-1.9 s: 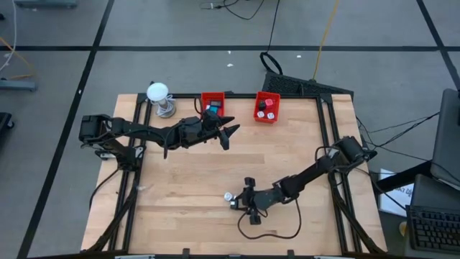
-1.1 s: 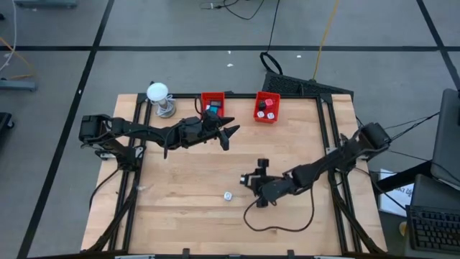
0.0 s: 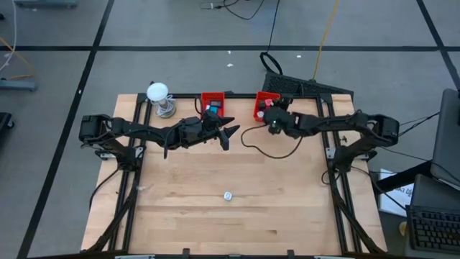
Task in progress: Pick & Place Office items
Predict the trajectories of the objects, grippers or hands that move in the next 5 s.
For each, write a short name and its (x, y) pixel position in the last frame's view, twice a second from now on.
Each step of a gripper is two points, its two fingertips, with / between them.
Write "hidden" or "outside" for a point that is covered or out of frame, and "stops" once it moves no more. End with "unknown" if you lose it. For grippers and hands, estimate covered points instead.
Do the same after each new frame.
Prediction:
robot's right gripper: (273, 109)/(275, 102) (272, 113)/(272, 107) (272, 113)/(272, 108) (273, 109)/(272, 103) (273, 110)/(271, 105) (274, 113)/(272, 105) (273, 108)/(271, 100) (266, 102)/(270, 94) (251, 125)/(258, 115) (245, 170)/(244, 159) (291, 216)/(277, 212)

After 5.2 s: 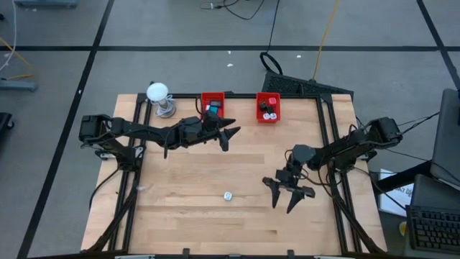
white die: (228, 196) (228, 196) (228, 196) (228, 196) (228, 196) (228, 196) (229, 196) (230, 196) (231, 194) (236, 189) (243, 202)
robot's left gripper: (235, 119)/(240, 127) (214, 137)/(217, 146) (216, 166)/(218, 176) (225, 185)/(224, 196) (229, 187)/(227, 198) (230, 189)/(229, 199) (229, 190)/(227, 201) (228, 192)/(227, 202) (234, 190)/(234, 200) (239, 187)/(239, 194) (246, 205)/(243, 211)
robot's right gripper: (287, 212)/(274, 208) (288, 200)/(275, 196) (289, 178)/(280, 168) (291, 172)/(283, 161) (290, 172)/(283, 161) (289, 173)/(282, 162) (289, 173)/(282, 162) (289, 173)/(282, 162) (289, 173)/(282, 162) (277, 167)/(274, 156) (267, 181)/(263, 169)

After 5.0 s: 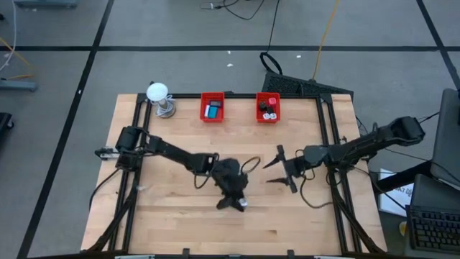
white die: (243, 202) (245, 197) (247, 192) (244, 178) (248, 160) (249, 151) (249, 149) (249, 153) (249, 156) (248, 155) (247, 151)
robot's left gripper: (246, 205)/(243, 211) (242, 205)/(240, 208) (249, 195)/(247, 200) (250, 173)/(249, 180) (253, 153)/(254, 160) (250, 142)/(252, 149) (247, 142)/(248, 148) (248, 145)/(249, 151) (253, 155)/(253, 162) (249, 148)/(251, 154) (247, 143)/(249, 149)
robot's right gripper: (267, 181)/(263, 169) (253, 194)/(248, 183) (248, 199)/(243, 188) (255, 186)/(252, 173) (252, 161)/(256, 150) (249, 155)/(254, 146) (247, 152)/(252, 142) (244, 152)/(249, 143) (244, 156)/(246, 147) stops

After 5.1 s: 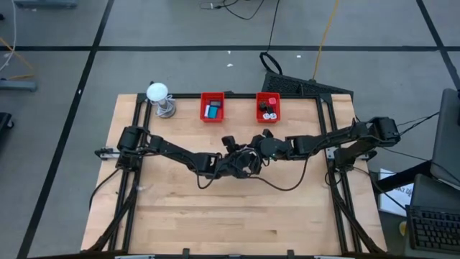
white die: (247, 150) (248, 151) (252, 149) (259, 142) (270, 119) hidden hidden hidden hidden hidden (271, 118)
robot's left gripper: (247, 143)/(250, 149) (249, 145)/(252, 153) (249, 152)/(253, 163) (252, 160)/(254, 170) (243, 156)/(245, 165) (225, 144)/(227, 151) (224, 146)/(227, 156) stops
robot's right gripper: (247, 154)/(250, 146) (248, 152)/(250, 146) (251, 150)/(252, 145) (258, 145)/(260, 140) (267, 122)/(270, 118) (263, 108)/(266, 105) (261, 110)/(264, 107) (260, 108)/(262, 106) (261, 112)/(264, 109) (262, 117)/(265, 114) (261, 118)/(267, 112)

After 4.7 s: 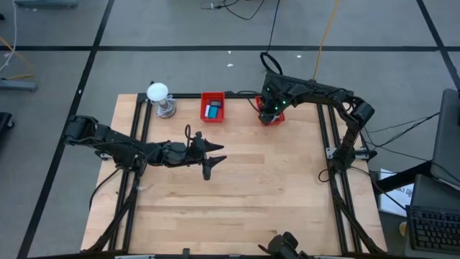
robot's left gripper: (224, 147)/(227, 156) (224, 146)/(227, 156) (205, 141)/(206, 151) (179, 137)/(180, 145) (180, 141)/(181, 149) (174, 139)/(175, 149) stops
robot's right gripper: (263, 118)/(266, 115) (262, 115)/(269, 108) (283, 106)/(289, 96) (303, 120)/(309, 111) (295, 133)/(299, 124) (289, 156)/(287, 143) (298, 164)/(296, 149) (298, 165)/(295, 150) (295, 173)/(292, 158) (292, 175)/(289, 161) (292, 175)/(289, 161)

